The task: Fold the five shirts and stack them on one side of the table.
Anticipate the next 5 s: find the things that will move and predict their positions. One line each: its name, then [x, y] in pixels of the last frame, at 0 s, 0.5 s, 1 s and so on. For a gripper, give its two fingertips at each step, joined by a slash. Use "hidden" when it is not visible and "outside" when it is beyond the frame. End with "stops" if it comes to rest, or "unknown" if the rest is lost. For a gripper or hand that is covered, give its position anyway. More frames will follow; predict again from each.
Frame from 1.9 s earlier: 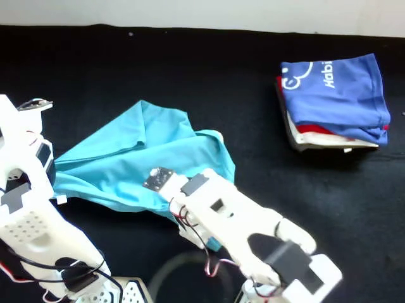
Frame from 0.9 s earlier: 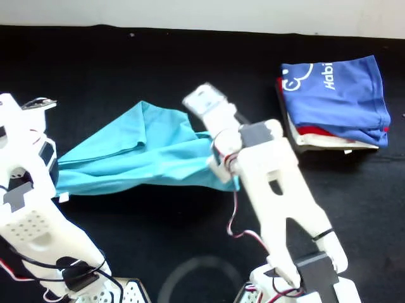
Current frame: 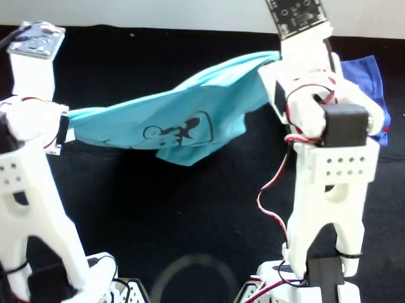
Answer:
turquoise T-shirt: [185, 114] [182, 146] [178, 156] [176, 162] [176, 162] [176, 162] [176, 163] [175, 161] [173, 162] stops
left gripper: [65, 123]/[59, 124] [81, 168]/[76, 169] [94, 184]/[77, 182] [103, 194]/[77, 190] [104, 196]/[77, 191] [102, 203]/[81, 199] [98, 207]/[82, 203] [84, 193]/[77, 191] [85, 202]/[72, 198] [89, 215]/[69, 205] [95, 221]/[70, 210]
right gripper: [283, 66]/[290, 64] [277, 97]/[283, 95] [265, 133]/[270, 131] [257, 155]/[263, 153] stops

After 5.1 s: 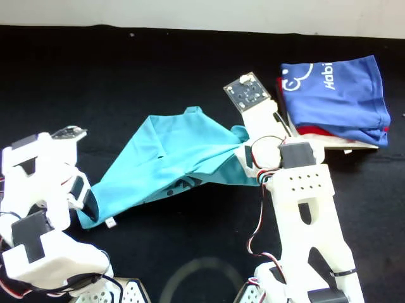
turquoise T-shirt: [171, 164] [171, 164] [171, 151] [174, 121] [177, 114] [180, 134] [178, 146] [176, 146] [177, 147] [178, 147] [180, 144]
left gripper: [96, 222]/[71, 211] [79, 203]/[68, 199] [59, 169]/[53, 169] [43, 132]/[37, 133] [49, 127]/[43, 129] [75, 176]/[70, 175] [97, 212]/[83, 207] [102, 211]/[80, 203] [117, 205]/[91, 201] [122, 204]/[100, 202] [109, 188]/[95, 187]
right gripper: [258, 157]/[264, 155] [257, 155]/[263, 153] [258, 125]/[264, 123] [260, 73]/[266, 71] [261, 54]/[268, 52] [251, 83]/[257, 82] [245, 105]/[250, 103] [245, 106]/[251, 104] [245, 106]/[251, 104] [245, 106]/[251, 104] [248, 101]/[254, 99]

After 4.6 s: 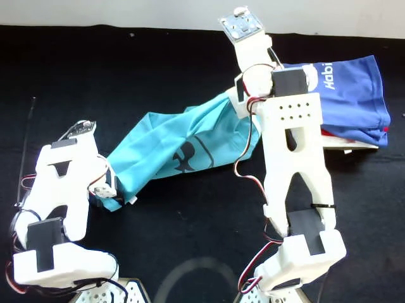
turquoise T-shirt: [178, 147] [180, 144] [181, 133] [178, 94] [177, 95] [184, 116] [191, 137] [195, 156] [187, 156] [171, 128] [177, 117]
left gripper: [122, 204]/[101, 202] [106, 184]/[94, 183] [86, 156]/[81, 156] [52, 93]/[46, 95] [32, 89]/[25, 92] [22, 104]/[16, 107] [13, 119]/[7, 123] [8, 131]/[2, 135] [27, 126]/[19, 129] [57, 91]/[52, 92] [70, 66]/[65, 68]
right gripper: [245, 106]/[251, 104] [249, 100]/[254, 98] [256, 84]/[262, 82] [278, 32]/[286, 30] [299, 11]/[309, 10] [323, 47]/[337, 46] [347, 83]/[364, 81] [358, 103]/[378, 100] [317, 60]/[332, 55] [266, 36]/[273, 34] [262, 27]/[268, 25]

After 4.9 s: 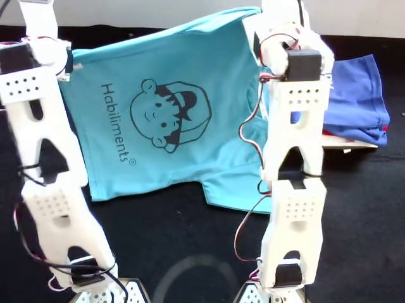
turquoise T-shirt: [176, 115] [180, 126] [185, 137] [189, 148] [188, 154] [188, 156] [188, 157] [188, 159] stops
left gripper: [68, 61]/[63, 63] [75, 86]/[70, 87] [81, 111]/[77, 111] [87, 136]/[83, 135] [89, 159]/[84, 157] [93, 176]/[89, 175] [96, 185]/[91, 183] [96, 187]/[88, 184] [100, 184]/[80, 179] [99, 158]/[76, 154] [99, 154]/[86, 151]
right gripper: [262, 22]/[268, 21] [261, 44]/[267, 43] [260, 66]/[265, 65] [259, 93]/[265, 92] [262, 136]/[267, 135] [265, 170]/[270, 169] [268, 184]/[273, 183] [265, 194]/[273, 191] [261, 196]/[278, 192] [260, 166]/[284, 160] [253, 151]/[273, 145]

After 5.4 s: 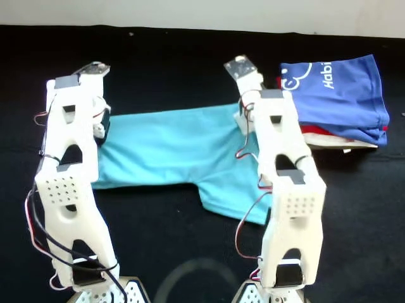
turquoise T-shirt: [189, 155] [184, 148] [184, 148] [184, 148] [184, 148] [184, 148] [185, 148] [187, 148] [187, 148] stops
left gripper: [99, 146]/[94, 145] [97, 137]/[90, 135] [93, 151]/[83, 147] [91, 166]/[82, 162] [92, 175]/[86, 173] stops
right gripper: [252, 138]/[258, 136] [252, 118]/[262, 115] [253, 111]/[272, 105] [251, 103]/[275, 97] [247, 117]/[269, 110] [246, 159]/[264, 150] [254, 176]/[265, 170] [264, 152]/[274, 148] [263, 124]/[276, 119] [263, 114]/[268, 111] [265, 105]/[270, 103]

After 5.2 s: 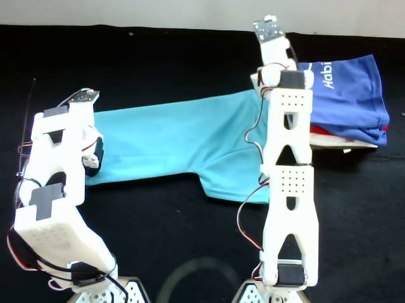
turquoise T-shirt: [187, 144] [187, 144] [187, 144] [187, 144] [187, 144] [187, 144] [184, 141] [179, 136] [175, 132] stops
right gripper: [266, 101]/[271, 99] [267, 112]/[278, 109] [279, 81]/[300, 76] [265, 128]/[282, 122] [252, 176]/[265, 167] [248, 199]/[256, 192] [251, 182]/[256, 177] [254, 154]/[258, 150] [244, 132]/[249, 128] [231, 118]/[240, 113] [229, 111]/[247, 105]

